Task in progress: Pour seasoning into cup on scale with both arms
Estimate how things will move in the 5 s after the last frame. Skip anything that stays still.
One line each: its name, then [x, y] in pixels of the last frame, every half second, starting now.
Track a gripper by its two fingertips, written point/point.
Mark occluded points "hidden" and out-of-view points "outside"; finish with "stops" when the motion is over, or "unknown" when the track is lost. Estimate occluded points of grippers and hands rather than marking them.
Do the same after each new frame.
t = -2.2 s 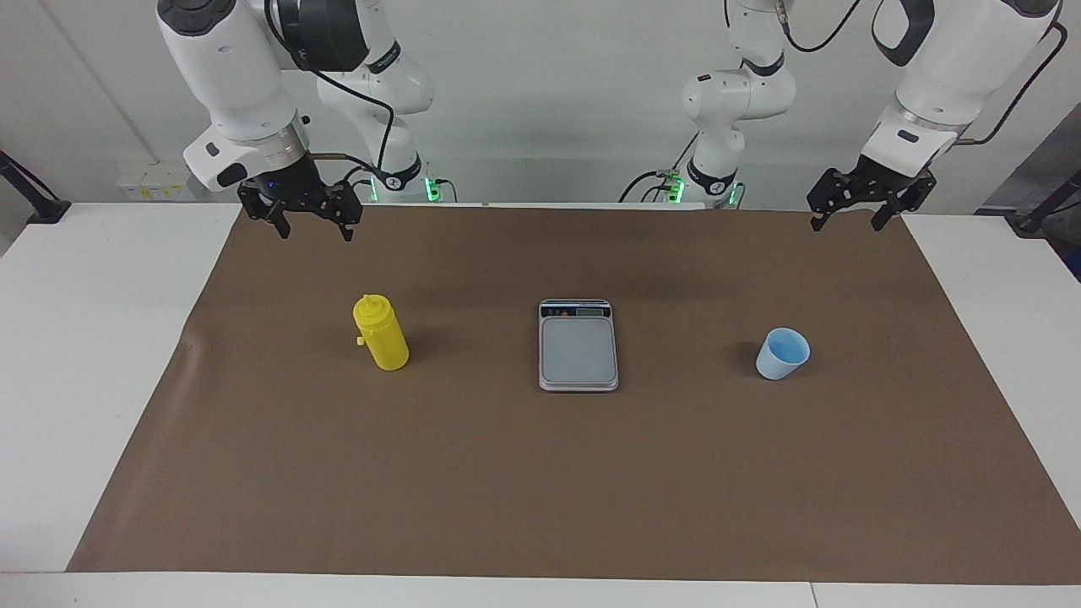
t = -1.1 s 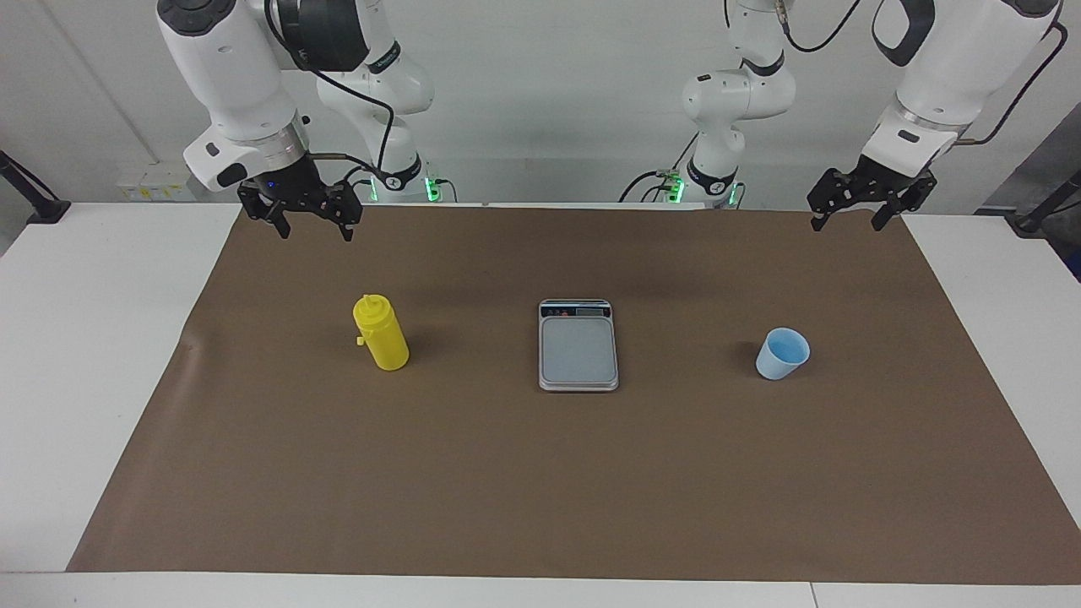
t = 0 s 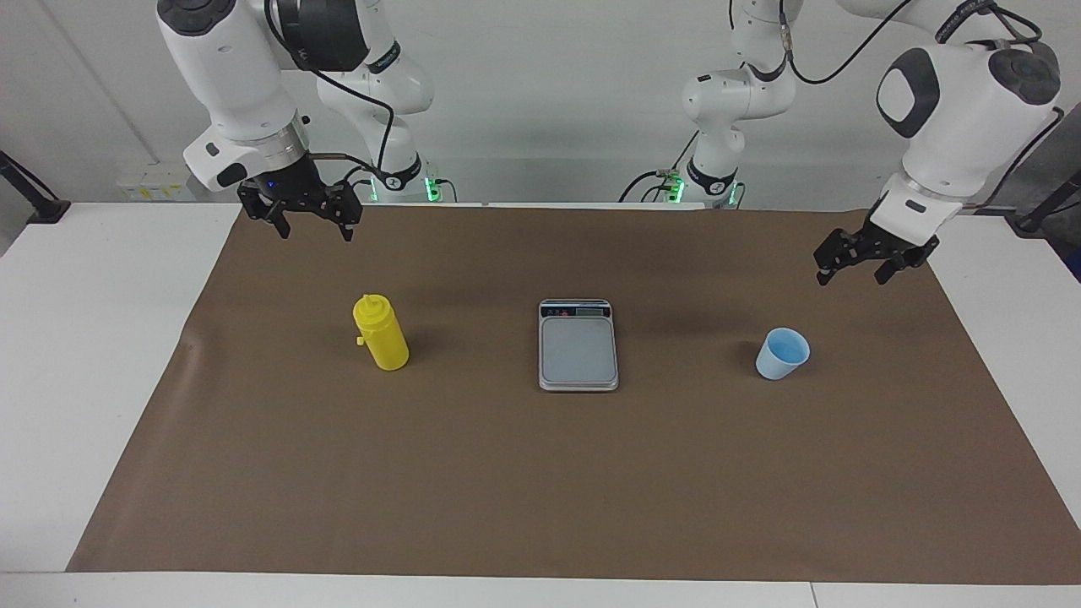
blue cup: [782, 353] [782, 353] [782, 353] [782, 353] [784, 353] [802, 353] [726, 343] [648, 333] [593, 341] [578, 346] [576, 346]
robot's left gripper: [826, 280]/[881, 278] [817, 328]/[865, 323] [797, 343]/[839, 335] [786, 354]/[827, 346] [794, 356]/[805, 354] [817, 353]/[819, 353] [773, 341]/[775, 341] [665, 332]/[666, 332] [609, 340]/[611, 340] [594, 345]/[596, 344] [591, 345]/[592, 344]

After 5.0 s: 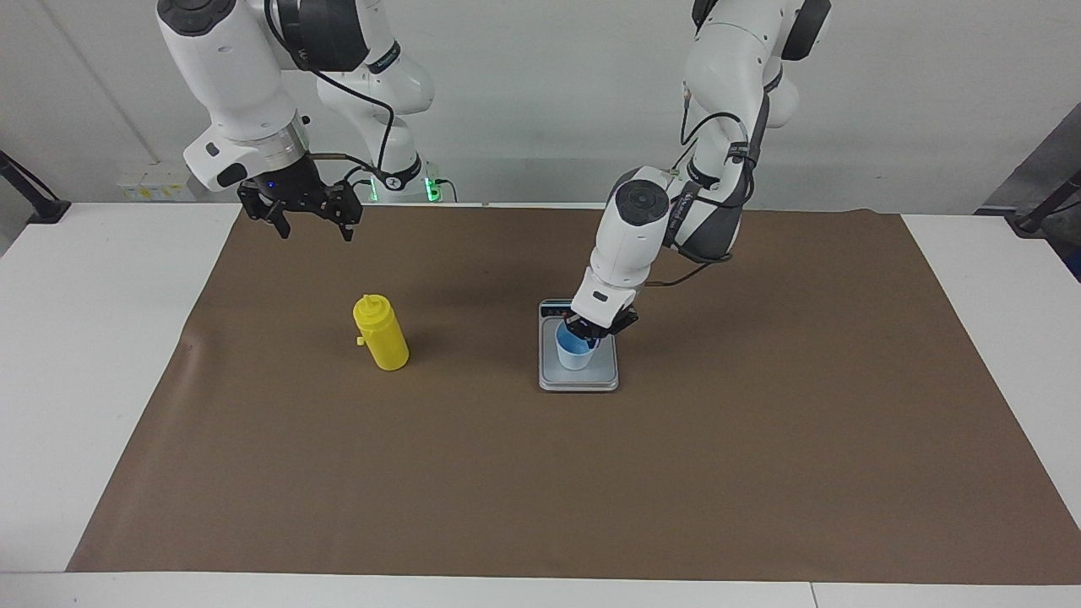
robot's left gripper: [591, 345]/[592, 344] [591, 345]/[593, 345] [608, 354]/[645, 346] [702, 325]/[755, 317] [792, 289]/[850, 288] [817, 262]/[877, 263] [817, 259]/[876, 261] [823, 252]/[882, 253] stops
robot's right gripper: [288, 233]/[346, 236] [288, 233]/[346, 236] [288, 233]/[346, 236] [288, 233]/[346, 236] [288, 233]/[346, 236] [288, 233]/[346, 236] [289, 233]/[347, 236] [283, 232]/[341, 237] [283, 249]/[328, 266] [305, 287]/[327, 319] [322, 325]/[329, 364]

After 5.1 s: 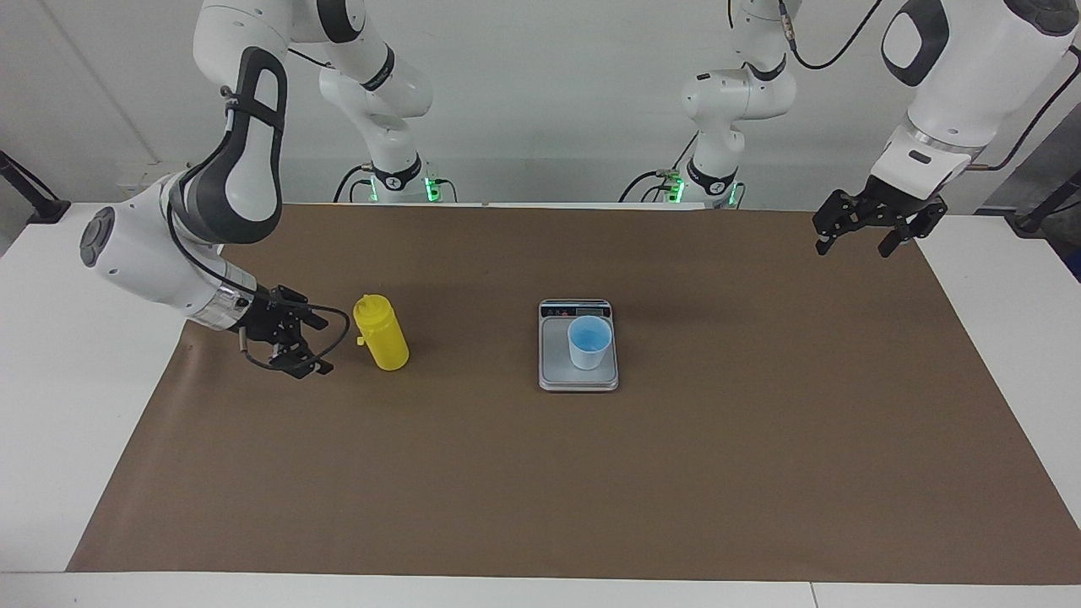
yellow squeeze bottle: [382, 333] [382, 332] [386, 330] [390, 327] [391, 325] [401, 329] [418, 341] [451, 352] [490, 357] [513, 364] [516, 373]
robot's right gripper: [324, 328]/[329, 369] [351, 330]/[351, 371] [370, 321]/[369, 362] [376, 314]/[375, 354] [383, 308]/[385, 347] [398, 316]/[400, 341] [420, 328]/[417, 354] [445, 342]/[438, 361] [494, 343]/[494, 358] [510, 350]/[520, 362] [516, 360]/[528, 370]

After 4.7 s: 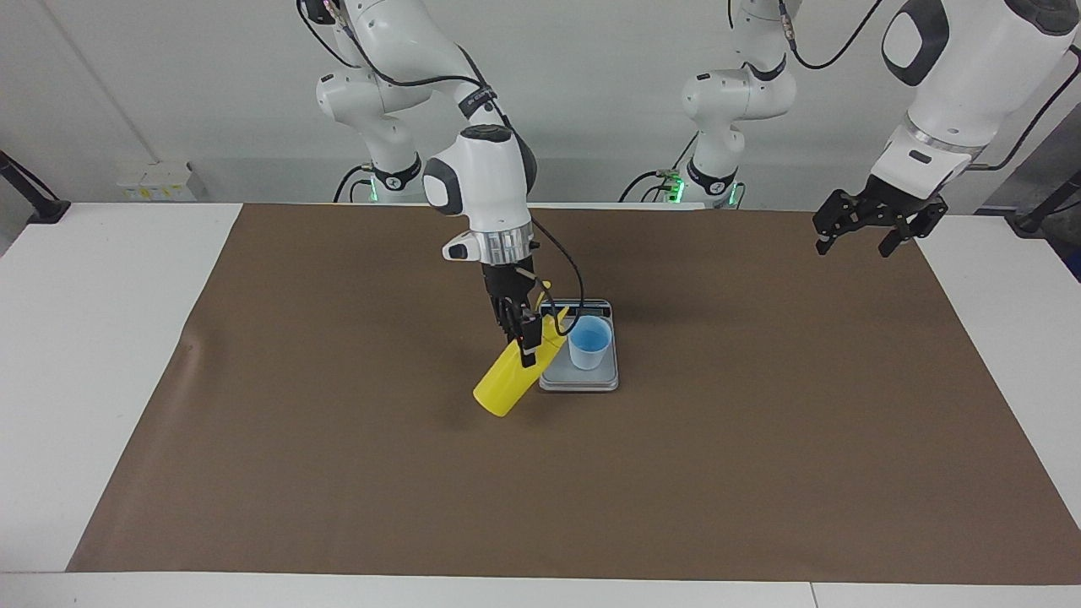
yellow squeeze bottle: [519, 367] [515, 377] [529, 393] [535, 398] [538, 400] [538, 399] [539, 397] [527, 398] [506, 395] [491, 384] [478, 375]
robot's right gripper: [516, 353]/[527, 365] [514, 364]/[527, 374] [524, 377]/[541, 387] [527, 384]/[547, 393] [532, 386]/[552, 395] [533, 385]/[554, 394] [534, 384]/[555, 394] [524, 384]/[543, 395] [505, 380]/[520, 391] [489, 370]/[504, 382] [475, 360]/[490, 373]

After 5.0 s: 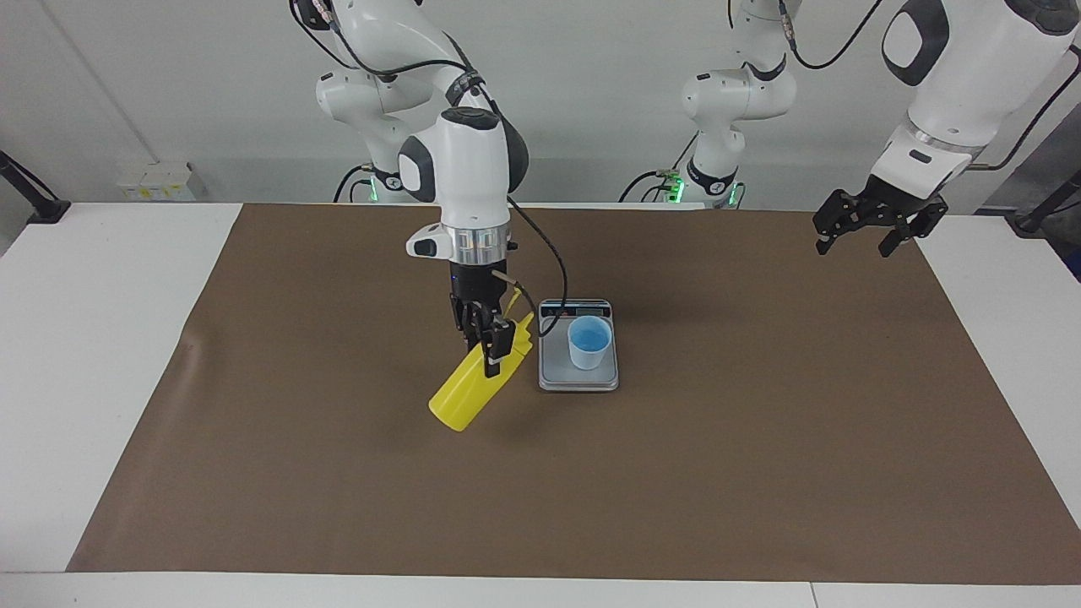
yellow squeeze bottle: [480, 377] [450, 358] [425, 333] [384, 335] [373, 344] [370, 351] stops
robot's right gripper: [476, 361]/[491, 374] [442, 345]/[459, 357] [417, 323]/[430, 336] [377, 322]/[377, 341] [370, 335]/[364, 357] [371, 338]/[361, 368] [355, 321]/[343, 362] [317, 308]/[326, 341] [288, 303]/[318, 319] [291, 291]/[335, 298] [298, 283]/[351, 287]

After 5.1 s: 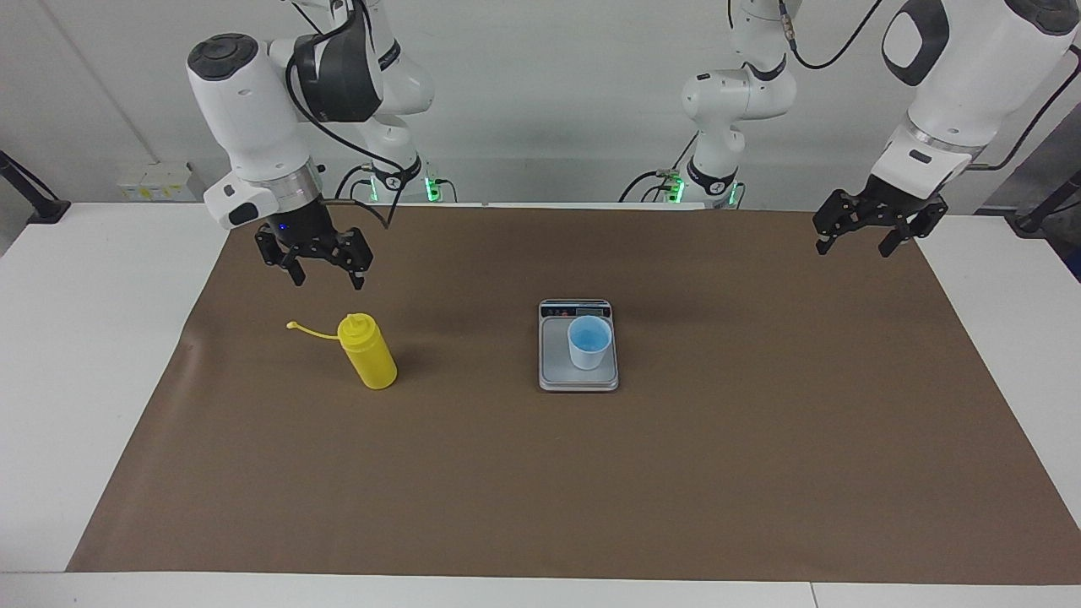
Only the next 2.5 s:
robot's right gripper: [303, 281]/[357, 285] [331, 266]/[389, 269] [316, 256]/[374, 261] [305, 259]/[362, 263] stops

